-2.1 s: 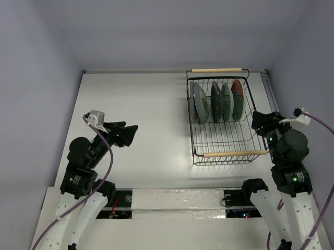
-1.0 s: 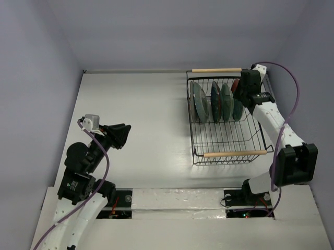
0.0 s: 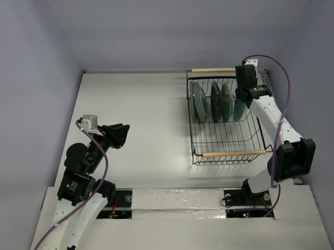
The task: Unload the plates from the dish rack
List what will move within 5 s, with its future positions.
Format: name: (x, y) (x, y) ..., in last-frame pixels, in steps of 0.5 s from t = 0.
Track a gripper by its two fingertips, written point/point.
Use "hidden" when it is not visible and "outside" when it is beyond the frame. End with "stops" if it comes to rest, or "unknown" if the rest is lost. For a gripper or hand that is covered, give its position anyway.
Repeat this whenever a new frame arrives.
red plate with teal flower: (240, 98) (255, 80) (210, 81) (161, 97) (135, 108) (132, 123) (135, 124) stops
left gripper: (130, 126)/(123, 124) (130, 126)/(123, 124) (129, 124)/(120, 123) (134, 119)/(108, 117) (131, 111)/(104, 109) (132, 117)/(107, 114) (134, 123)/(112, 120) (135, 124)/(113, 121) (132, 124)/(110, 122) (125, 124)/(103, 121) (127, 124)/(109, 123)
right gripper: (238, 91)/(242, 91) (257, 86)/(260, 87) (226, 80)/(229, 83) (175, 91)/(178, 93) (147, 100)/(149, 102) (142, 113)/(144, 116) (147, 117)/(148, 120) (145, 122)/(153, 123) (161, 99)/(165, 107) (208, 96)/(225, 97) (205, 102)/(223, 101)

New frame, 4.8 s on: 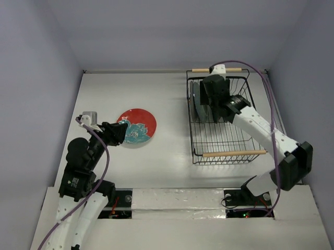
dark teal plate: (216, 102) (216, 102) (216, 102) (220, 97) (230, 82) (188, 88) (147, 110) (134, 120) (133, 122) (135, 125) (137, 126)
left gripper: (127, 124)/(105, 122) (128, 124)/(114, 124) (128, 124)/(117, 124) (128, 125)/(117, 124) (127, 125)/(117, 124) (126, 125)/(115, 124) stops
right gripper: (201, 103)/(225, 102) (208, 101)/(220, 101) (211, 100)/(217, 100) (215, 96)/(220, 96) (235, 92)/(238, 93) (200, 92)/(203, 94) (160, 104)/(163, 107) (146, 114)/(148, 116) (143, 117)/(147, 119) (144, 121)/(151, 123) (152, 119)/(162, 120)

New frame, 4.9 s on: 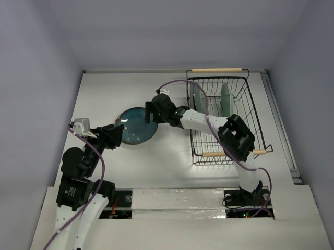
light green plate with flower: (227, 103) (227, 103) (227, 103) (228, 101) (227, 92) (181, 98) (139, 113) (136, 119) (135, 122) (137, 125) (138, 126)
right gripper: (147, 122)/(157, 123) (188, 98)/(199, 100) (210, 100)/(217, 101) (225, 100)/(229, 100) (225, 98)/(229, 98) (184, 104)/(187, 106) (145, 115)/(148, 117) (142, 121)/(145, 123) (138, 125)/(146, 129) (141, 132)/(152, 134) (158, 117)/(165, 124)

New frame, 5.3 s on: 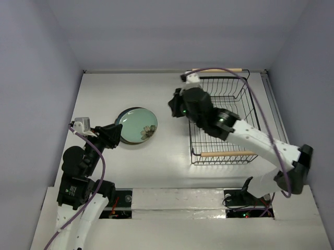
white plate with blue floral rim: hidden (200, 103) (200, 103) (202, 102) (205, 102) (207, 101) (210, 94) (211, 83) (160, 91) (139, 111) (133, 115)
right gripper: (169, 103)/(174, 116) (195, 116)/(210, 115) (194, 116)/(208, 113) (197, 113)/(207, 111) (202, 109)/(208, 109) (204, 107)/(209, 106) (210, 100)/(214, 102) (218, 90)/(221, 95) (171, 94)/(173, 97) (147, 112)/(150, 114) (141, 117)/(144, 119)

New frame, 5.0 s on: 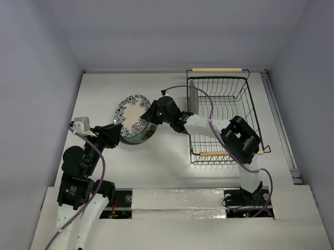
white plate with blue floral rim: (133, 116) (134, 119) (135, 122) (137, 124) stops
gray plate with reindeer: (194, 101) (194, 101) (194, 101) (194, 101) (194, 101) (194, 101) (197, 102) (197, 102) (201, 98) (191, 92) (151, 104)
right gripper: (141, 117)/(144, 120) (140, 120)/(144, 122) (138, 129)/(151, 130) (150, 131)/(161, 130) (181, 97)/(205, 96) (184, 95)/(207, 92) (191, 97)/(204, 94) (195, 96)/(200, 95) (199, 92)/(204, 91) (195, 86)/(198, 87) (161, 95)/(164, 98)

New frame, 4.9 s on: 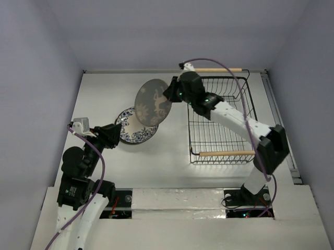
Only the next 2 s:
gray plate with reindeer: (153, 103) (138, 116) (135, 121) (135, 124) (135, 124)
right gripper: (163, 93)/(165, 96) (149, 108)/(151, 110) (141, 113)/(148, 117) (144, 121)/(154, 122) (165, 106)/(171, 116)

